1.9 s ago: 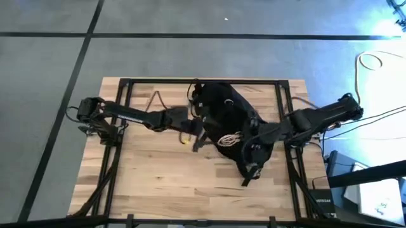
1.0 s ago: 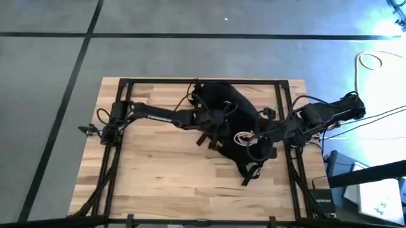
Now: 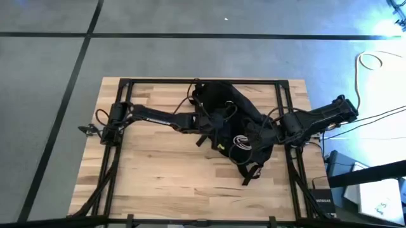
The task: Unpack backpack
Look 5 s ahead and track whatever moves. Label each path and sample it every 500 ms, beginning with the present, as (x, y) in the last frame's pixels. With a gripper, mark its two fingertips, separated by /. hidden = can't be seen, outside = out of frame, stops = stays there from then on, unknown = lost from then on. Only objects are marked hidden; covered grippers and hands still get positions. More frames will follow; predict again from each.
coiled white cable: (242, 142) (239, 137) (236, 131) hidden hidden hidden (235, 128) stops
left gripper: (232, 131)/(233, 129) (229, 133)/(230, 130) (226, 135)/(226, 132) (225, 136)/(225, 133) (225, 136)/(225, 133) (225, 135)/(226, 133) (224, 134)/(225, 132) (223, 134)/(223, 131) (221, 132)/(222, 128) (222, 132)/(224, 124) (223, 127)/(224, 116)
right gripper: (246, 142)/(245, 139) (241, 137)/(240, 135) (236, 133)/(235, 130) (230, 132)/(229, 129) (223, 132)/(223, 129) (224, 135)/(223, 129) (231, 148)/(228, 141) (234, 157)/(230, 150) (234, 159)/(230, 153) (237, 159)/(233, 153) (242, 162)/(238, 156)

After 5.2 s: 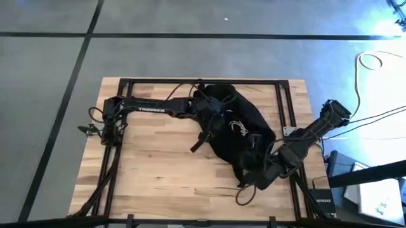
black backpack: (235, 129) (235, 129) (235, 129) (235, 128) (235, 135) (233, 148) (232, 151) (232, 151) (230, 147) (228, 142) (228, 134)
coiled white cable: (239, 128) (239, 128) (239, 128) (239, 128) (240, 135) (240, 148) (239, 151) (239, 151) (237, 147) (236, 142) hidden
left gripper: (222, 124)/(223, 112) (232, 126)/(233, 115) (230, 126)/(231, 117) (230, 125)/(231, 120) (230, 138)/(231, 135) (229, 160)/(230, 157) (229, 161)/(230, 159) (229, 161)/(230, 159) (228, 159)/(230, 157) (228, 157)/(229, 155) (224, 149)/(225, 146)
right gripper: (244, 164)/(240, 158) (248, 167)/(244, 160) (248, 167)/(244, 160) (252, 162)/(248, 156) (261, 156)/(258, 151) (260, 158)/(258, 154) (255, 159)/(252, 155) (254, 159)/(252, 156) (253, 153)/(251, 150) (252, 147)/(251, 145) (253, 142)/(252, 139)

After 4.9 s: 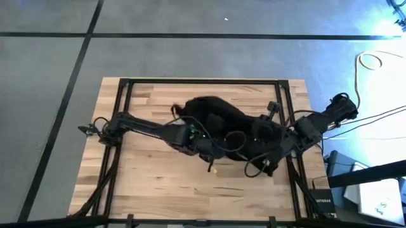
black backpack: (228, 132) (228, 142) (227, 141) (225, 142) (220, 147) (219, 164) (214, 188) (211, 190) (212, 183) (212, 175) (213, 171)
left gripper: (225, 149)/(226, 147) (223, 145)/(224, 142) (224, 147)/(225, 144) (231, 155)/(233, 149) (217, 162)/(221, 156) (188, 162)/(194, 154) (183, 158)/(190, 149) (184, 158)/(191, 150) (192, 158)/(198, 150) (200, 159)/(205, 150) (207, 159)/(211, 150)
right gripper: (254, 141)/(252, 138) (249, 146)/(248, 143) (248, 147)/(247, 144) (245, 148)/(243, 146) (241, 154)/(240, 151) (238, 168)/(236, 165) (237, 178)/(235, 176) (230, 169)/(228, 166) (223, 157)/(222, 154) (217, 146)/(215, 142) (219, 141)/(217, 134)

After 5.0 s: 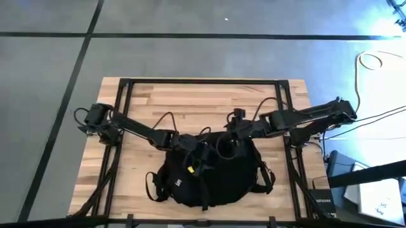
black backpack: (213, 171) (213, 171) (213, 171) (212, 170) (207, 173) (195, 181) (190, 183) (189, 183) (188, 182) (187, 180) (187, 178)
left gripper: (207, 159)/(211, 150) (207, 157)/(211, 148) (214, 158)/(218, 149) (216, 161)/(219, 153) (213, 162)/(216, 155) (191, 180)/(197, 172) (188, 184)/(195, 177) (194, 180)/(199, 174) (194, 174)/(199, 168) (194, 171)/(197, 167) (193, 169)/(196, 165)
right gripper: (219, 141)/(217, 134) (232, 152)/(230, 145) (239, 151)/(236, 144) (240, 149)/(239, 146) (235, 153)/(234, 150) (225, 160)/(224, 157) (223, 159)/(221, 156) (221, 158)/(220, 156) (220, 157)/(219, 155) (220, 155)/(219, 153) (219, 154)/(218, 151)

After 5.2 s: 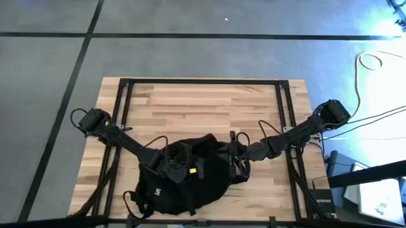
black backpack: (187, 177) (187, 177) (187, 177) (187, 177) (187, 177) (187, 177) (187, 176) (187, 175) (191, 170) (195, 167) (195, 167)
right gripper: (219, 153)/(218, 151) (219, 153)/(218, 151) (219, 153)/(218, 151) (219, 153)/(218, 151) (219, 153)/(218, 151) (219, 153)/(218, 151) (219, 153)/(218, 150) (219, 152)/(219, 149) (225, 149)/(224, 146) (231, 146)/(230, 144) (230, 147)/(230, 144)

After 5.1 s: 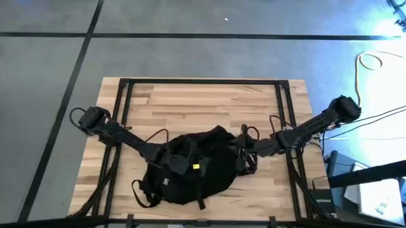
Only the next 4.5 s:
left gripper: (195, 165)/(198, 161) (196, 163)/(199, 159) (196, 161)/(199, 158) (197, 161)/(199, 158) (196, 160)/(198, 158) (192, 159)/(194, 157) (190, 162)/(192, 159) (190, 167)/(193, 163) (190, 177)/(193, 173) (165, 210)/(171, 205)
right gripper: (230, 147)/(230, 144) (230, 147)/(230, 144) (230, 147)/(230, 144) (230, 147)/(230, 144) (230, 146)/(230, 143) (230, 144)/(229, 142) (231, 142)/(231, 140) (232, 142)/(232, 139) (231, 144)/(231, 142) (230, 136)/(231, 134)

